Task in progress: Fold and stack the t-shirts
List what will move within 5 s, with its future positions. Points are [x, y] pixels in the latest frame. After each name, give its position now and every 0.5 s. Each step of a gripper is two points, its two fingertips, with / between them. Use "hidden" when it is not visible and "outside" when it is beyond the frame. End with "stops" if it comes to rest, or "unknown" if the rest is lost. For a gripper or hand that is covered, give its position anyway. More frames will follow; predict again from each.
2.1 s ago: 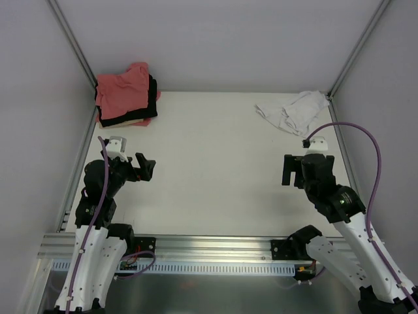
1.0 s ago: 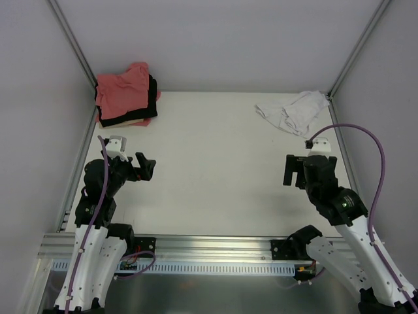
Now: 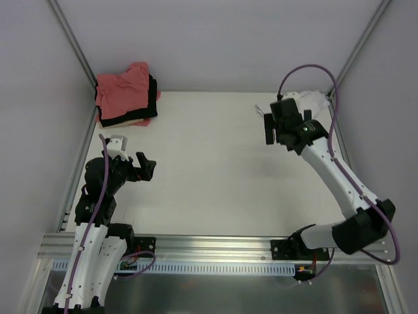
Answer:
white t-shirt: [296, 113] [296, 113] [296, 113] [293, 115] [285, 119] [256, 116] [235, 126] [282, 142] [307, 145] [269, 155] [237, 168]
robot's right gripper: [276, 137]/[302, 136] [280, 103]/[301, 106] [283, 108]/[301, 114] [292, 116]/[292, 116] [294, 111]/[294, 111] [254, 88]/[254, 88] [257, 86]/[257, 86] [316, 90]/[316, 90] [340, 88]/[340, 88] [219, 134]/[219, 134] [175, 145]/[192, 135]

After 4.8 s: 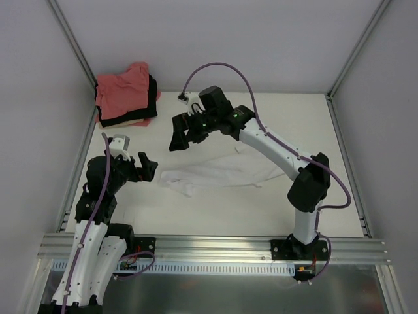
white t-shirt: [236, 169] [237, 167] [238, 165] [237, 164] [235, 164] [241, 149] [254, 135] [260, 133] [261, 137] [254, 147] [245, 157]
robot's left gripper: [135, 159]/[157, 162] [136, 160]/[158, 163] [136, 160]/[158, 163] [136, 160]/[158, 163] [136, 160]/[158, 163] [136, 160]/[158, 163] [136, 160]/[158, 163] [145, 158]/[164, 162] [161, 153]/[174, 155] [201, 160]/[210, 160] [217, 141]/[226, 143]
robot's right gripper: [171, 148]/[186, 140] [230, 123]/[251, 122] [246, 131]/[265, 133] [258, 137]/[275, 141] [265, 138]/[265, 138] [274, 107]/[274, 107] [287, 84]/[287, 84] [289, 68]/[289, 68] [286, 67]/[286, 67] [280, 70]/[280, 70] [276, 78]/[276, 78]

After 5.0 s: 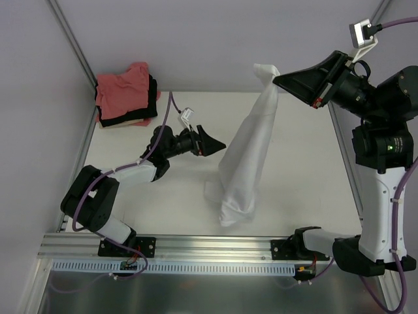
white t-shirt: [244, 157] [248, 155] [250, 155] [248, 159] [249, 160] [250, 161] [240, 146] [230, 117] [230, 108] [230, 145] [230, 175]
robot's left gripper: [216, 143]/[225, 145] [235, 142]/[239, 145] [235, 155]/[235, 155] [204, 121]/[204, 121] [208, 155]/[214, 162] [232, 171]/[233, 173] [209, 132]/[209, 133] [174, 76]/[175, 76] [163, 94]/[163, 94] [148, 136]/[169, 150] [161, 154]/[178, 163]
robot's right gripper: [276, 77]/[276, 77] [276, 79]/[276, 79] [276, 80]/[276, 80] [274, 84]/[274, 84] [274, 85]/[274, 85] [275, 86]/[275, 86] [276, 89]/[276, 89] [302, 62]/[302, 62] [328, 89]/[328, 89] [321, 140]/[352, 140] [271, 104]/[289, 111]

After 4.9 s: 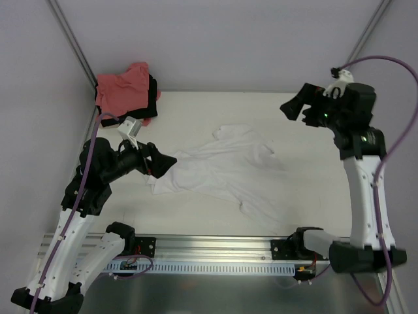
white t-shirt: [230, 175] [230, 175] [230, 175] [230, 175] [234, 169] [253, 141] [262, 151] [259, 170] [257, 162] [253, 129] [254, 175]
robot's left gripper: [157, 149]/[176, 158] [162, 163]/[177, 174] [164, 170]/[178, 180] [161, 174]/[176, 185] [157, 178]/[172, 188] [166, 175]/[180, 182] [178, 152]/[193, 155] [185, 145]/[201, 149] [195, 134]/[211, 138] [189, 135]/[206, 140] [184, 138]/[202, 142]
robot's right gripper: [282, 107]/[304, 112] [254, 105]/[267, 115] [244, 111]/[254, 123] [239, 122]/[243, 128] [240, 126]/[240, 126] [268, 77]/[268, 77] [275, 94]/[275, 94] [280, 108]/[280, 108] [272, 81]/[272, 81] [269, 67]/[269, 67] [283, 129]/[283, 129]

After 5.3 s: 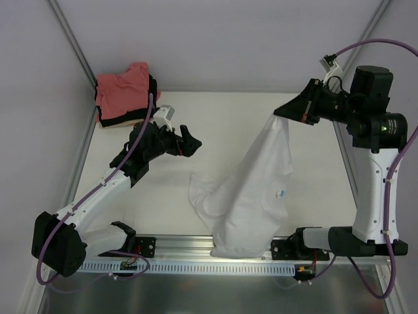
white t-shirt: [249, 196] [246, 180] [246, 181] [246, 181] [246, 181] [242, 176] [233, 169] [228, 171] [226, 180] [225, 188] [224, 190]
robot's left gripper: [183, 138]/[201, 142] [196, 164]/[213, 168] [175, 184]/[186, 186] [177, 179]/[190, 182] [189, 176]/[198, 178] [199, 163]/[200, 163] [170, 163]/[171, 163] [164, 187]/[183, 183] [185, 142]/[205, 142] [187, 143]/[206, 144] [202, 135]/[220, 137]
robot's right gripper: [276, 112]/[276, 112] [280, 111]/[280, 111] [281, 116]/[281, 116] [282, 117]/[282, 117] [281, 116]/[281, 116] [276, 115]/[276, 115] [275, 113]/[275, 113] [275, 115]/[275, 115] [277, 137]/[277, 137] [279, 206]/[279, 206] [277, 214]/[277, 214]

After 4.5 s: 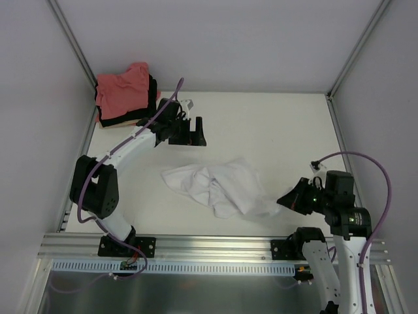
white t-shirt: [225, 188] [224, 189] [224, 191] [223, 188] [214, 166] [219, 162] [219, 177] [216, 187] stops
robot's left gripper: [187, 143]/[206, 144] [197, 137]/[215, 138] [219, 155]/[234, 163] [228, 160]/[228, 160] [219, 117]/[219, 117] [190, 121]/[191, 121] [161, 150]/[185, 159] [167, 146]/[190, 155] [177, 163]/[187, 168] [170, 167]/[182, 171] [173, 172]/[183, 175]
robot's right gripper: [279, 201]/[279, 201] [277, 213]/[277, 213] [275, 214]/[275, 214] [273, 214]/[273, 214] [272, 213]/[272, 213] [279, 199]/[279, 199] [283, 197]/[283, 197] stops

